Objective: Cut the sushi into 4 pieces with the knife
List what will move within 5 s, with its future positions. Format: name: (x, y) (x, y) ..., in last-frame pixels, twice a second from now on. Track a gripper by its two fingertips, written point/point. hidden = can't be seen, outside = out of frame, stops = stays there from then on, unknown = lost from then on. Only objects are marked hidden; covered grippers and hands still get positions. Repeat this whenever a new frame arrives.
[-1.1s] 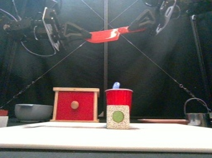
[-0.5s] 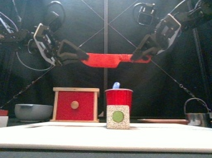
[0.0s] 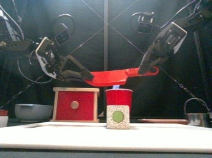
red plastic knife: (119, 76) (120, 81) (120, 85) (121, 92) (122, 99) (123, 108) (123, 115) (123, 112) (123, 99) (124, 95) (125, 92)
left gripper: (93, 78)/(91, 79) (92, 79)/(90, 80) (91, 83)/(89, 84) (91, 91)/(89, 92) (92, 99)/(90, 100) (91, 108)/(89, 108) (91, 115)/(90, 115) (94, 112)/(92, 112) (94, 97)/(92, 98) (93, 96)/(91, 97) (92, 95)/(90, 96)
right gripper: (140, 73)/(139, 73) (142, 82)/(141, 82) (143, 86)/(142, 86) (145, 93)/(143, 92) (147, 100)/(145, 99) (148, 109)/(146, 107) (147, 117)/(145, 116) (145, 114)/(144, 113) (145, 101)/(143, 100) (148, 95)/(146, 95) (150, 91)/(148, 90)

